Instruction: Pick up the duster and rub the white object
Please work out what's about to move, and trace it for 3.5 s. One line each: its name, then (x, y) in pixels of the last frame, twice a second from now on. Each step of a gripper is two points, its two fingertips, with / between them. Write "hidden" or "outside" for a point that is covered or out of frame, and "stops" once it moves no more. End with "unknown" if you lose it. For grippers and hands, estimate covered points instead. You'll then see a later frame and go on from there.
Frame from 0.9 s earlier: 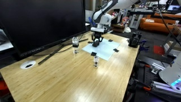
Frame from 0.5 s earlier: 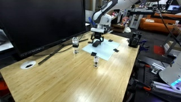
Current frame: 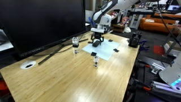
black duster: (96, 44) (100, 45) (102, 45) (101, 44) (110, 52) (115, 58) (116, 60) (116, 61)
gripper: (100, 45)/(93, 44) (104, 48)/(97, 46) (104, 48)/(100, 46) (103, 48)/(98, 46) (114, 56)/(108, 55) (123, 61)/(116, 61) (118, 53)/(108, 51) (117, 48)/(107, 44)

